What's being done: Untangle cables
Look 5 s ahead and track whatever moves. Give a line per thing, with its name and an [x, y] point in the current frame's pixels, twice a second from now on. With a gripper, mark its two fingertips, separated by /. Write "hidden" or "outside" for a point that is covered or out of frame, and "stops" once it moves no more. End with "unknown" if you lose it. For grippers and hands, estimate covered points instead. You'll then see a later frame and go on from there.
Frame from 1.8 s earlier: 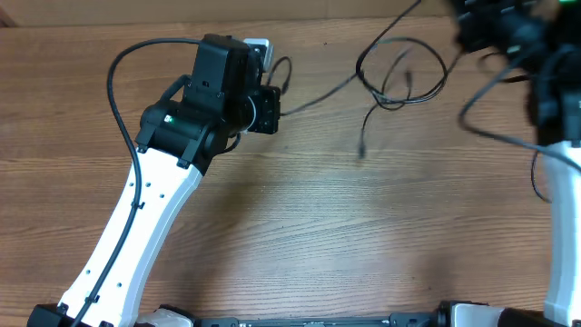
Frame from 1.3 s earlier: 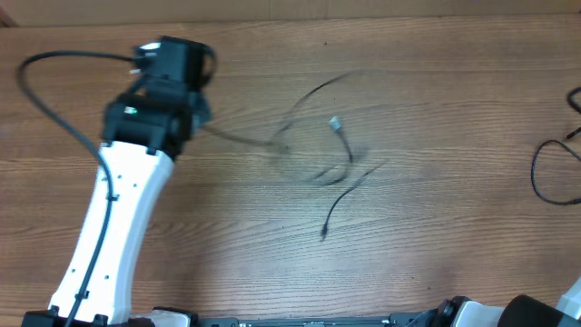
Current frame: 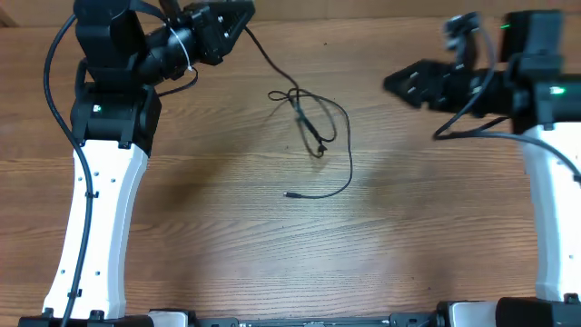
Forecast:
black cable with dark plugs: [313, 132] [304, 145] [301, 154] [300, 159] [300, 159] [300, 159] [300, 159] [299, 158] [294, 154] stops
black cable with silver plugs: [295, 107] [289, 147] [285, 168] [283, 181] [283, 181] [283, 181] [283, 180] [282, 175] [272, 166] [273, 165] [279, 166]
robot's left gripper: [247, 8]/[247, 8] [212, 71]/[214, 69] [165, 144]/[200, 108] [232, 198]/[252, 170] [244, 190]/[256, 172] [247, 186]/[258, 172] [249, 180]/[259, 167] [245, 186]/[246, 185] [239, 142]/[240, 142] [246, 150]/[246, 149] [253, 159]/[253, 159]
robot's right gripper: [380, 91]/[402, 92] [343, 135]/[367, 128] [343, 133]/[371, 123] [344, 133]/[375, 123] [343, 133]/[376, 122] [343, 134]/[376, 123] [343, 135]/[377, 125] [343, 135]/[377, 125] [330, 136]/[357, 134] [301, 155]/[328, 166] [291, 168]/[324, 188]

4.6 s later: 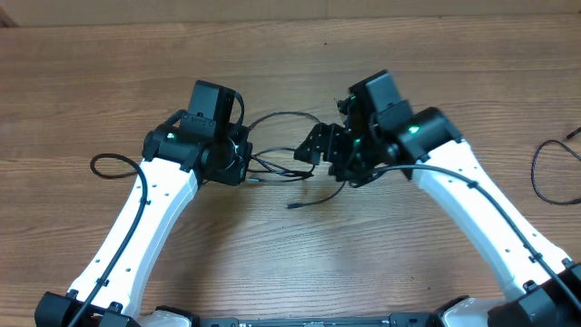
black cable with dark plugs: [292, 157] [292, 157] [294, 157] [294, 157] [295, 157] [289, 154] [289, 153] [295, 156] [304, 150] [307, 153] [313, 158]
black cable with silver plugs: [274, 166] [280, 166] [289, 169] [296, 170] [310, 167] [346, 155] [338, 157] [295, 168] [354, 107] [368, 98] [368, 127]
robot's left gripper: [247, 156]/[248, 155] [254, 160]/[254, 159] [260, 149]/[260, 149] [270, 151]/[270, 151] [247, 154]/[247, 153] [220, 151]/[220, 150] [210, 133]/[211, 130] [209, 141]/[239, 111] [291, 114]/[331, 118] [333, 82]/[368, 98] [365, 113]/[394, 127]
robot's right gripper: [299, 157]/[329, 171] [288, 171]/[320, 190] [297, 197]/[331, 214] [315, 179]/[327, 186] [339, 167]/[339, 167] [455, 144]/[456, 144] [456, 146]/[456, 146] [442, 104]/[443, 104] [460, 15]/[460, 15] [460, 8]/[460, 8] outside

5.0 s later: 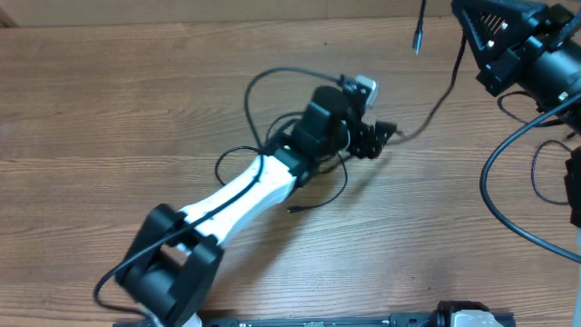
black cable with dark plugs: [313, 158] [322, 163] [322, 163] [322, 163] [322, 163] [322, 163] [322, 163] [321, 167] [325, 168] [313, 158] [303, 157]
black cable with silver plugs: [368, 127] [316, 193] [316, 209] [316, 209] [316, 209] [316, 209] [316, 209] [315, 209] [310, 209] [310, 202] [300, 203]
robot's left gripper: [365, 113]/[394, 127] [344, 159]/[362, 166] [297, 145]/[320, 149] [224, 131]/[260, 118] [207, 178]/[238, 145] [277, 199]/[283, 164] [296, 196]/[297, 174] [292, 194]/[292, 192] [285, 186]/[285, 186] [276, 130]/[276, 130] [249, 112]/[250, 112]
robot's right gripper: outside outside [474, 39]/[495, 49] [352, 108]/[379, 109] [321, 140]/[358, 131] [348, 130]/[391, 130] [349, 131]/[392, 131] [349, 131]/[392, 132] [349, 132]/[392, 133] [341, 126]/[382, 128] [320, 141]/[341, 133]

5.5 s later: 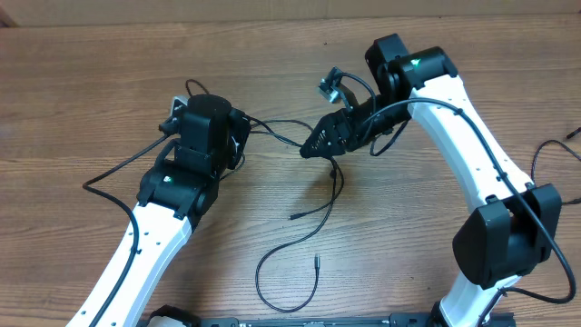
black cable with dark plugs: [292, 156] [289, 154] [287, 153] [285, 152] [282, 146] [263, 128] [251, 129] [235, 146] [228, 155] [227, 151] [220, 150]
black cable with silver plugs: [289, 205] [281, 195] [283, 198] [285, 197] [300, 189] [341, 170] [402, 133] [453, 83] [448, 89] [430, 100] [411, 106]
robot's left gripper: [240, 114]/[240, 113] [234, 103]/[234, 103] [232, 113]/[232, 112] [241, 117]/[241, 116] [234, 117]/[234, 116] [173, 85]/[173, 85] [93, 116]/[93, 116] [78, 164]/[78, 164] [96, 178]/[96, 178] [52, 185]/[52, 185] [14, 148]/[14, 148]
robot's right gripper: [306, 154]/[321, 149] [287, 160]/[313, 165] [255, 125]/[275, 144] [256, 120]/[268, 134] [308, 132]/[308, 132] [420, 127]/[420, 127] [499, 73]/[499, 73] outside outside [540, 19]/[540, 19] [477, 47]/[477, 47]

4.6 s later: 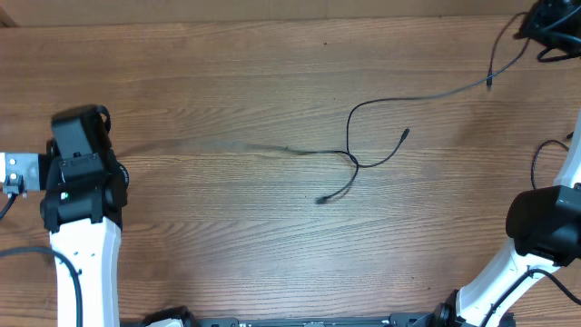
black cable with dark plugs: [227, 150] [218, 150] [232, 128] [247, 125] [252, 134] [252, 136] [252, 136] [252, 136] [251, 134] [241, 125] [222, 115]
black cable with silver plugs: [427, 102] [407, 107] [372, 125] [345, 141] [310, 162] [295, 173] [296, 174] [297, 174] [298, 171] [292, 164] [309, 143]
robot's left gripper: [55, 164]/[55, 163] outside [47, 106]/[47, 106] [145, 110]/[145, 110] [159, 135]/[160, 134] [161, 139]/[161, 138] [161, 140]/[161, 139] [161, 140]/[161, 139] [161, 142]/[162, 141] [159, 146]/[162, 139] [158, 147]/[162, 139]
robot's right gripper: [527, 21]/[527, 21] [488, 48]/[488, 48] [437, 78]/[437, 78] [375, 93]/[375, 93] [330, 119]/[330, 119] [323, 154]/[323, 154] [330, 175]/[333, 175] [331, 172]/[352, 180] [341, 167]/[346, 170] [320, 150]/[321, 150] [317, 82]/[318, 82]

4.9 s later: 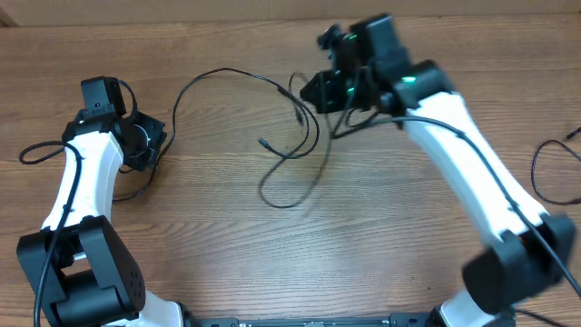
black cable with silver plugs: [298, 145] [354, 134] [338, 168] [338, 170] [338, 172] [354, 162] [486, 83] [526, 74] [536, 87] [540, 91] [540, 91]
robot's left gripper: [158, 147]/[162, 139] [159, 150]/[163, 141] [159, 152]/[163, 143] [159, 153]/[164, 143] [159, 154]/[164, 142] [158, 154]/[164, 142] [158, 154]/[164, 142] [159, 151]/[162, 145] [165, 144]/[166, 143] [190, 146]/[214, 116] [147, 174]/[179, 144]
robot's right gripper: [307, 92]/[307, 92] [397, 73]/[397, 73] [334, 135]/[335, 135] [314, 157]/[330, 151] [318, 158]/[326, 155] [356, 138]/[356, 138] [514, 1]/[514, 1] [540, 33]/[541, 33] [510, 34]/[550, 49] [423, 6]/[457, 19] [329, 75]/[362, 67]

